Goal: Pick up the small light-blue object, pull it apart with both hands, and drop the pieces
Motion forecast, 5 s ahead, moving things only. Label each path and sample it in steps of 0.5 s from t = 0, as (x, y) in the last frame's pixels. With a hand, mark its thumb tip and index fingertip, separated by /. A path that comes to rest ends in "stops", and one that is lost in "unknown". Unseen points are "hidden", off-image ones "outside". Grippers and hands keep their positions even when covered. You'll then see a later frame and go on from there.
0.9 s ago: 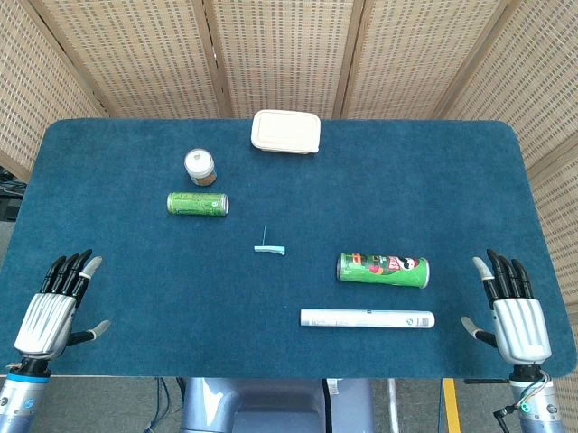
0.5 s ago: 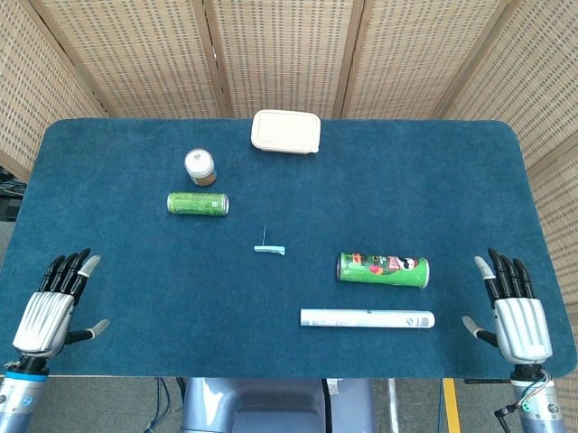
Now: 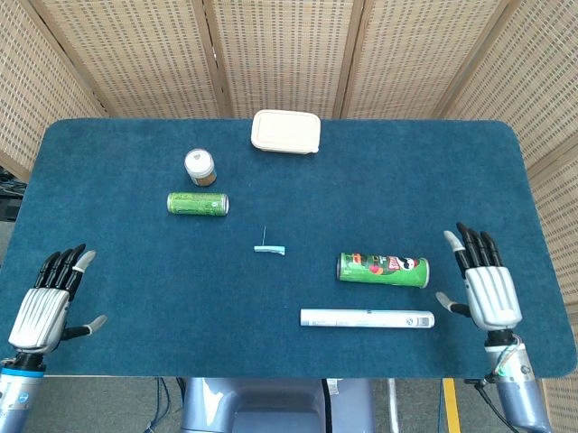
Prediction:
left robot hand: (106, 318)/(94, 252) (105, 313)/(92, 247) (103, 309)/(89, 243) (103, 306)/(89, 240) (102, 305)/(88, 240) (102, 305)/(88, 239) (104, 305)/(90, 239) (118, 284)/(109, 222) (164, 253)/(172, 214) (210, 246)/(221, 204) (232, 252)/(255, 213)
right robot hand: (437, 294)/(445, 232) (354, 255)/(353, 201) (300, 246)/(299, 213) (281, 254)/(281, 233) (275, 253)/(275, 240) (277, 251)/(276, 244) (273, 249)/(272, 241) (278, 243)/(275, 236) (285, 245)/(282, 238) (279, 252)/(275, 244) (279, 252)/(275, 244)

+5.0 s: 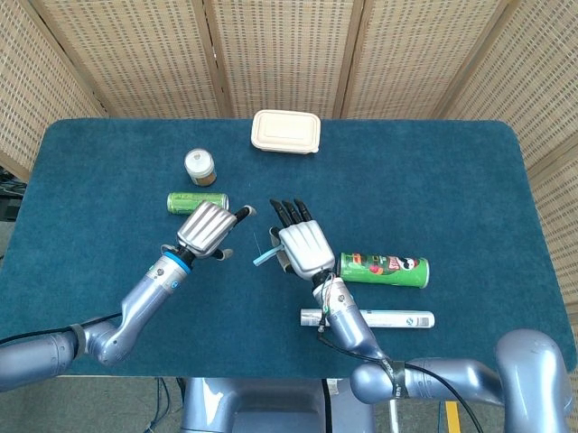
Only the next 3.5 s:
light-blue sticky note pad: (269, 254) (273, 254) (277, 253) (279, 253) (280, 252) (293, 247) (302, 242) hidden
light-blue paper strip: (257, 244) (262, 244) (266, 244) (266, 244) (263, 244) (248, 240) (202, 232) (175, 254)
left robot hand: (232, 252)/(255, 213) (252, 251)/(266, 228) (261, 248)/(268, 235) (261, 245)/(265, 237) (260, 245)/(261, 240) (243, 240)/(244, 235) (196, 233)/(195, 228) (164, 238)/(169, 201)
right robot hand: (279, 252)/(275, 244) (284, 251)/(280, 244) (288, 250)/(284, 243) (289, 250)/(285, 243) (291, 249)/(287, 242) (303, 244)/(299, 238) (312, 241)/(309, 234) (316, 235)/(310, 209)

